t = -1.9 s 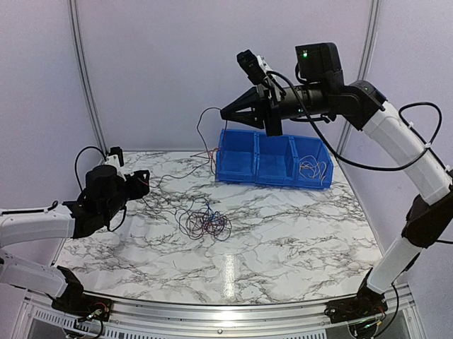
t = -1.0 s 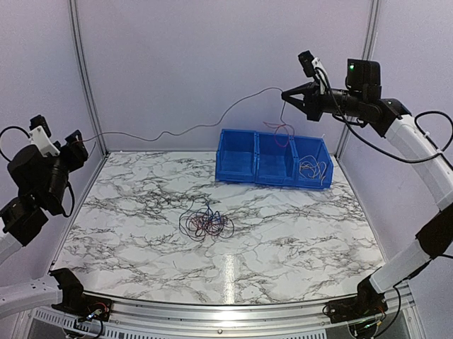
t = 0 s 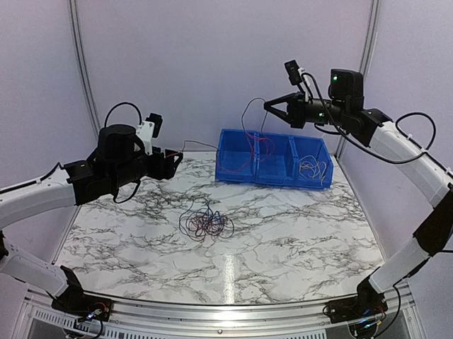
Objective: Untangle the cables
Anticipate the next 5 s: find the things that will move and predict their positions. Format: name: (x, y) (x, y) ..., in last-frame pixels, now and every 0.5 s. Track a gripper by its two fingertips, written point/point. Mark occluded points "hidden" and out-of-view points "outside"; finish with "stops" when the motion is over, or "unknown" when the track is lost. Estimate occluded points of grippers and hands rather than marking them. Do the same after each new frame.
long red cable: (242, 140) (285, 125) (311, 120) (297, 133) (282, 137) (277, 135) (275, 127) (283, 129) (294, 110) (330, 115) (306, 102)
robot's left gripper: (159, 151)/(181, 156) (99, 173)/(123, 174) (110, 173)/(131, 173) (216, 144)/(233, 150) (251, 144)/(270, 147) (252, 143)/(268, 143) (226, 137)/(235, 133) (168, 149)/(175, 144) (158, 153)/(168, 147) (163, 156)/(173, 150) (167, 134)/(182, 132)
robot's right gripper: (266, 106)/(266, 106) (324, 79)/(324, 79) (327, 72)/(327, 72) (302, 94)/(302, 94) (284, 97)/(284, 97) (279, 97)/(279, 97) (273, 105)/(273, 105) (306, 67)/(306, 67) (324, 49)/(324, 49) (339, 57)/(339, 57) (330, 43)/(330, 43)

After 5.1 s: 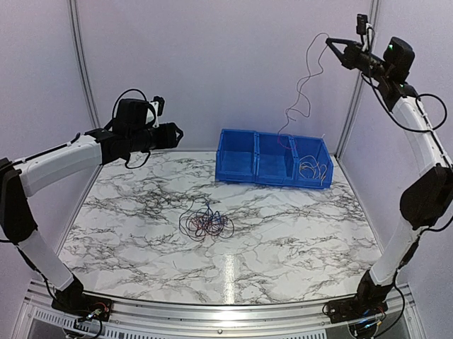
long red cable: (301, 99) (289, 124) (287, 136) (273, 115) (277, 124) (272, 148) (271, 154) (269, 160) stops
robot's left gripper: (166, 136)/(181, 134) (160, 157)/(176, 158) (159, 158)/(175, 160) (159, 158)/(175, 160) (161, 161)/(177, 163) (161, 161)/(177, 164) (162, 162)/(178, 164) (163, 162)/(179, 164) (165, 165)/(180, 167) (188, 191)/(202, 196) (187, 212)/(200, 217)
robot's right gripper: (326, 42)/(326, 42) (305, 69)/(305, 69) (293, 93)/(293, 93) (294, 49)/(294, 49) (285, 74)/(285, 74) (280, 125)/(280, 125) (280, 141)/(280, 141) (278, 156)/(281, 155) (283, 137)/(293, 132) (268, 173)/(272, 167) (255, 180)/(258, 173)

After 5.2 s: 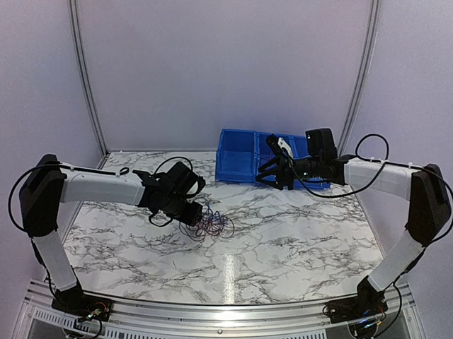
long dark red cable: (205, 225) (205, 225) (205, 225) (205, 225) (205, 225) (204, 225) (192, 212) (183, 202) (180, 201) (174, 211) (171, 236)
short dark red cable: (210, 226) (210, 226) (210, 226) (210, 226) (210, 226) (210, 226) (200, 224) (190, 224) (185, 224) (183, 229) (187, 242)
blue cable: (207, 220) (207, 220) (207, 220) (207, 220) (207, 220) (207, 220) (196, 220) (185, 223) (184, 224) (179, 228) (173, 239)
robot's left gripper: (189, 214)/(200, 219) (192, 214)/(203, 219) (194, 211)/(206, 217) (197, 206)/(208, 211) (201, 211)/(209, 215) (200, 218)/(200, 218) (185, 175)/(185, 175) (176, 144)/(176, 144) (175, 144)/(175, 144) (156, 136)/(157, 136) (140, 135)/(140, 135)
robot's right gripper: (256, 179)/(259, 171) (257, 177)/(260, 168) (257, 177)/(260, 168) (257, 178)/(259, 169) (257, 178)/(259, 169) (257, 178)/(259, 169) (249, 178)/(251, 169) (201, 157)/(203, 140) (180, 174)/(183, 167) (180, 175)/(180, 174) (189, 177)/(190, 172)

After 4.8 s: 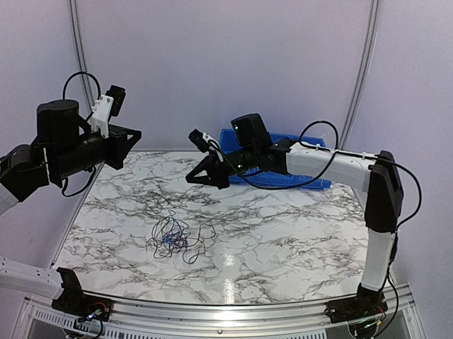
long dark red cable: (171, 236) (171, 237) (171, 237) (171, 237) (171, 237) (163, 218) (141, 151) (132, 141) (134, 115) (125, 121) (142, 133)
short dark red cable: (187, 242) (187, 243) (187, 243) (187, 243) (187, 243) (183, 239) (160, 221) (143, 232) (159, 197) (147, 211) (157, 215)
blue cable: (173, 239) (173, 239) (173, 239) (173, 239) (173, 239) (171, 232) (166, 220) (158, 240) stops
robot's left gripper: (140, 135)/(140, 135) (129, 171)/(149, 175) (145, 225)/(160, 228) (153, 209)/(154, 209) (155, 224)/(162, 226) (153, 178)/(153, 178) (112, 73)/(112, 73) (127, 36)/(127, 36) (112, 6)/(112, 6) (113, 21)/(113, 21) (129, 43)/(129, 43)
robot's right gripper: (188, 180)/(189, 179) (192, 184)/(194, 177) (203, 191)/(204, 182) (205, 196)/(206, 188) (204, 197)/(205, 188) (206, 201)/(207, 191) (193, 182)/(194, 168) (173, 195)/(176, 176) (159, 224)/(161, 217) (173, 225)/(174, 215) (160, 199)/(164, 182)

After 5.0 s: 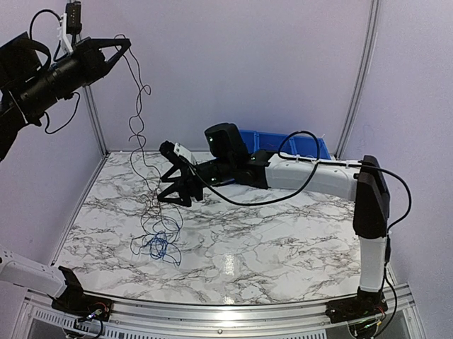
long dark red cable: (142, 133) (143, 134) (138, 129) (115, 110) (111, 106) (73, 135) hidden (96, 163) (120, 182) (126, 181) (129, 181)
short dark red cable: (157, 215) (155, 216) (158, 215) (163, 211) (167, 207) (167, 209) (178, 222) (185, 223) stops
robot's left gripper: (129, 42)/(129, 42) (131, 43)/(131, 43) (139, 46)/(139, 46) outside outside outside outside (118, 111)/(118, 111) (158, 136)/(158, 136) (171, 140)/(171, 140) (171, 138)/(171, 138)
robot's right gripper: (160, 198)/(164, 181) (177, 212)/(182, 196) (173, 218)/(176, 204) (180, 222)/(180, 222) (186, 223)/(186, 223) (187, 220)/(187, 220) (194, 217)/(194, 217) (212, 204)/(217, 190) (200, 152)/(205, 138) (185, 163)/(188, 147) (170, 176)/(171, 164)

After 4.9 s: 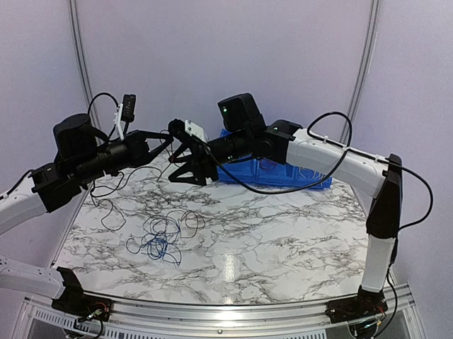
long dark red cable: (131, 180) (128, 181) (154, 164) (191, 150) (264, 144) (294, 149) (283, 143) (276, 155) (268, 169) (266, 173) (265, 175)
robot's left gripper: (172, 138)/(172, 138) (151, 140)/(162, 137) (164, 179)/(172, 181) (116, 173)/(131, 168) (77, 178)/(91, 167) (93, 177)/(108, 169) (126, 181)/(141, 178) (124, 179)/(139, 176) (125, 183)/(139, 179) (125, 191)/(139, 187) (127, 191)/(140, 188)
robot's right gripper: (171, 178)/(171, 162) (185, 164)/(185, 164) (218, 134)/(218, 134) (282, 90)/(282, 90) (305, 87)/(305, 87) (307, 87)/(307, 87) (302, 65)/(302, 65) (291, 87)/(291, 87) (273, 132)/(279, 129) (280, 147)/(288, 142) (272, 166)/(279, 158)

